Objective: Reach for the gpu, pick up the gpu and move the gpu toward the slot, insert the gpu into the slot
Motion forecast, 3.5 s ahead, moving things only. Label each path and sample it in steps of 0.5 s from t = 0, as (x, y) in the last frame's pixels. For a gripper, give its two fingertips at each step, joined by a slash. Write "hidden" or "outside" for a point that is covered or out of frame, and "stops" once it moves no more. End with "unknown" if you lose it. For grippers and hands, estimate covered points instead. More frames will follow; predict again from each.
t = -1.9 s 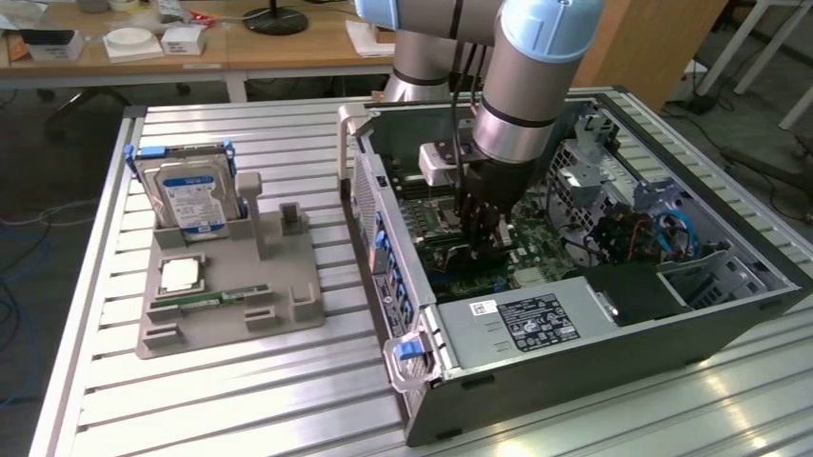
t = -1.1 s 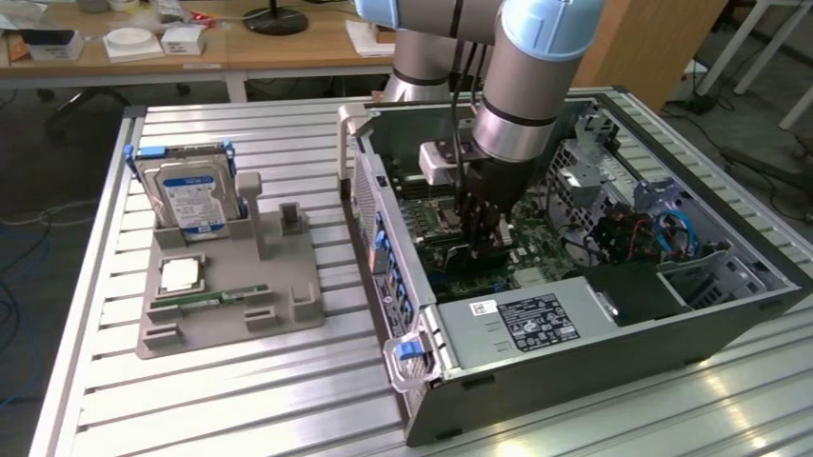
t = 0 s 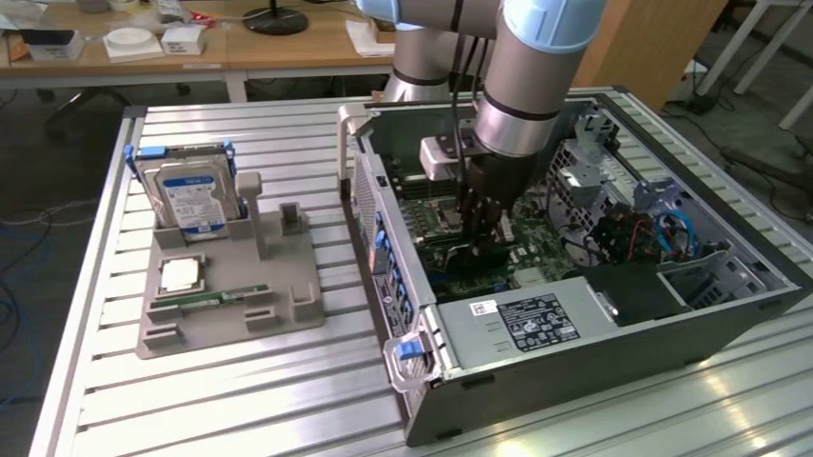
gripper: (467, 248)/(473, 262) (468, 245)/(474, 259) (468, 243)/(475, 256) (469, 240)/(476, 253) (470, 237)/(477, 250) (471, 235)/(477, 249) (474, 240)/(475, 242) (474, 241)/(474, 241)

